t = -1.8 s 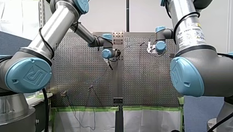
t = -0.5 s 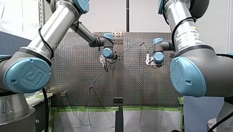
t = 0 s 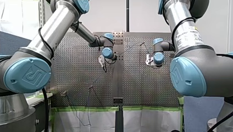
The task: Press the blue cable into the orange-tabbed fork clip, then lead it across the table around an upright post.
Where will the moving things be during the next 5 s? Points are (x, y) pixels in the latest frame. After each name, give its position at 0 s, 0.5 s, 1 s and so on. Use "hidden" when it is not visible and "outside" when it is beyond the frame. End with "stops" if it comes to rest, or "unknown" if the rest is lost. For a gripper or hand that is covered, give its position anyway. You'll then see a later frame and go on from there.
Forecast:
robot's left gripper: (115, 57) (111, 64) (105, 73) (100, 78) (97, 83) (96, 85) (96, 83) (99, 80) stops
robot's right gripper: (159, 64) (159, 64) (159, 64) (158, 64) (158, 64) (158, 64) (158, 64) (158, 64) (158, 65) (160, 76) (164, 82)

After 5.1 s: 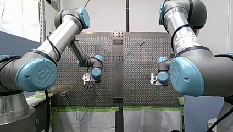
blue cable: (104, 80) (106, 79) (107, 79) (109, 79) (110, 79) (111, 79) stops
robot's left gripper: (98, 80) (98, 79) (98, 79) (98, 79) (98, 79) (99, 80) (102, 80) (104, 77) (110, 75) (110, 76) (114, 69)
robot's right gripper: (165, 83) (168, 87) (168, 92) (168, 95) (168, 99) (168, 102) stops

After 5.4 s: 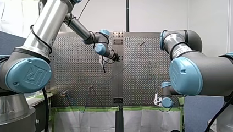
robot's left gripper: (118, 59) (125, 39) (129, 28) (135, 35) (132, 33) (136, 27) (136, 30) (138, 33) (139, 36) (138, 40) (136, 40)

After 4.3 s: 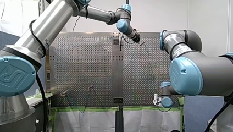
robot's left gripper: (139, 40) (138, 40) (134, 41) (132, 41) (132, 41) (132, 37) (131, 30) (130, 25) (128, 31) (128, 37) (126, 43)

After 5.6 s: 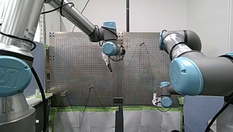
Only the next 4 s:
robot's left gripper: (123, 50) (120, 55) (118, 60) (114, 71) (107, 79) (103, 81) stops

